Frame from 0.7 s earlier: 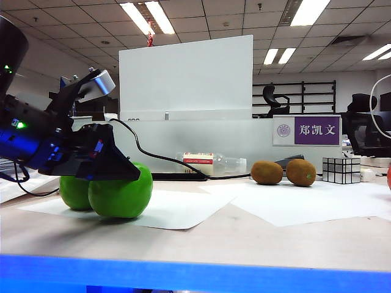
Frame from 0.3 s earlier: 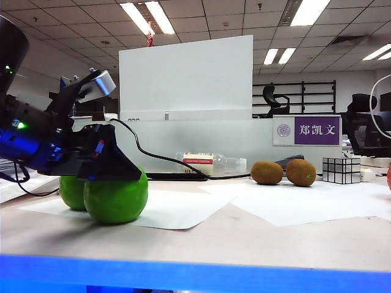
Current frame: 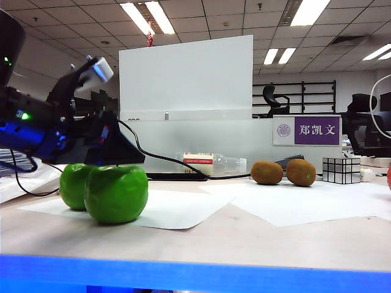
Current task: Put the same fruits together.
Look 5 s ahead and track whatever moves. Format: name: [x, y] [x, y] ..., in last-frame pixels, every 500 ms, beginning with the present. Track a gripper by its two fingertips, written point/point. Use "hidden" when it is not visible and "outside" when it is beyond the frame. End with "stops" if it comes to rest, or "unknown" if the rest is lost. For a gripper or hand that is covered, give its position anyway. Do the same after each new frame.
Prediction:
robot's left gripper: [110, 158]/[143, 160] [140, 110]/[162, 95] outside outside outside outside outside outside outside outside outside

